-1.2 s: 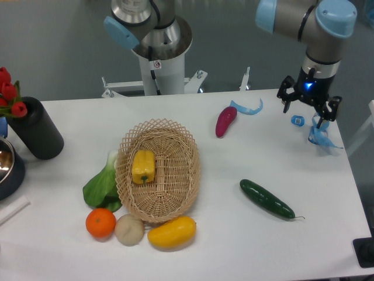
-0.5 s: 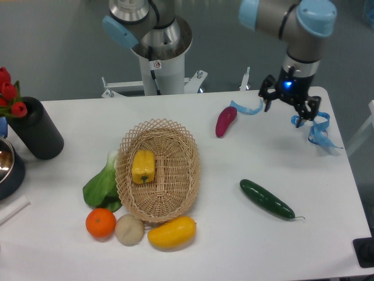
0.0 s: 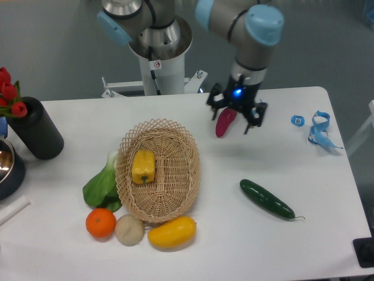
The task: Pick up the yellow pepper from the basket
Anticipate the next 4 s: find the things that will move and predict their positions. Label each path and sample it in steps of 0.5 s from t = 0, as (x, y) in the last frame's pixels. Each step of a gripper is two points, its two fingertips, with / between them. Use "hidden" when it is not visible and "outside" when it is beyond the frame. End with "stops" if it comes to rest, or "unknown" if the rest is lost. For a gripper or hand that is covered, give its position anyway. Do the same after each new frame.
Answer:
yellow bell pepper: (144, 167) (144, 167) (144, 167) (144, 167) (144, 167) (144, 167) (163, 175) (209, 173) (250, 160)
gripper: (244, 131)/(215, 118) (198, 143)/(167, 133) (169, 152)/(140, 143) (162, 166)/(131, 161) (160, 168)/(130, 163) (151, 170)/(137, 168) (160, 173)/(155, 173) (213, 180)/(208, 179) (254, 162)/(249, 160)

